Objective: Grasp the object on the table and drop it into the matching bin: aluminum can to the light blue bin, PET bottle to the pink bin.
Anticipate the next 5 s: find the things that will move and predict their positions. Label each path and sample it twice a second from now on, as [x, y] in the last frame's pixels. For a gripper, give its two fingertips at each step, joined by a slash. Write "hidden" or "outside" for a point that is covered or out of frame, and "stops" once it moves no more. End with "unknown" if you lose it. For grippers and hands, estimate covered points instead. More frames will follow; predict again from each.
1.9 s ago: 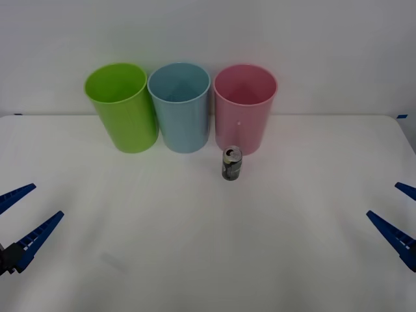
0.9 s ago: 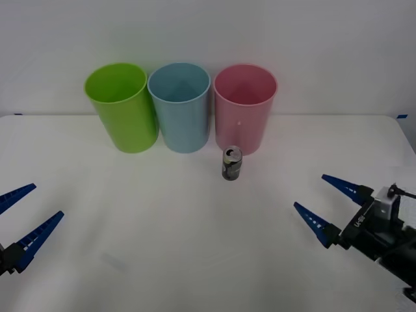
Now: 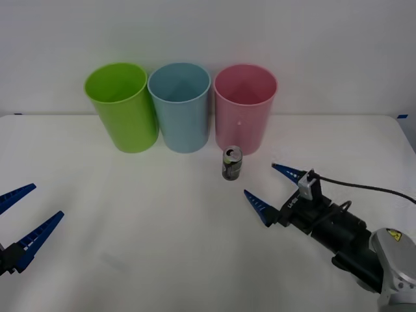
aluminum can: [232, 163] [232, 163] [232, 163] [232, 163] [232, 163] [234, 161] [235, 158] [237, 155] [244, 147] [249, 122] [229, 81]
robot's right gripper: [246, 189]/[272, 166] [233, 181]/[258, 160] [222, 173]/[248, 153] [214, 171]/[240, 151] [215, 170]/[239, 152] [227, 162]/[230, 159] [226, 161]/[228, 159] [229, 150]/[230, 148] [232, 139]/[234, 138] [237, 117]/[239, 115] [215, 74]/[217, 73]

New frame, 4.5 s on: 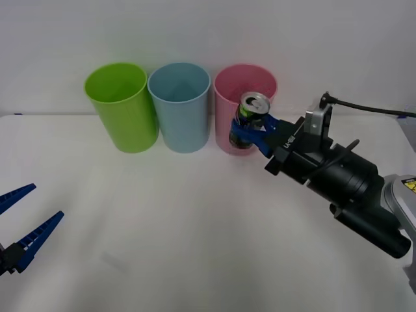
aluminum can: [249, 120] [227, 80] [197, 61] [180, 49] [181, 47] [179, 48] hidden hidden hidden hidden hidden
robot's right gripper: [237, 113]/[238, 112] [213, 72]/[215, 71] [185, 53]/[187, 52] [167, 42]/[169, 41] [174, 38]/[176, 37] [170, 42]/[172, 41] [159, 47]/[183, 36] [146, 53]/[181, 36] [169, 77]/[202, 57] [205, 111]/[237, 87] [252, 147]/[283, 117]

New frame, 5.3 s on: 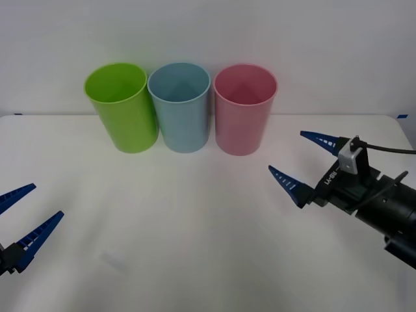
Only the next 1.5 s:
robot's right gripper: [273, 166]/[302, 135] [303, 197]/[330, 165] [319, 222]/[346, 190] [331, 237]/[359, 204]

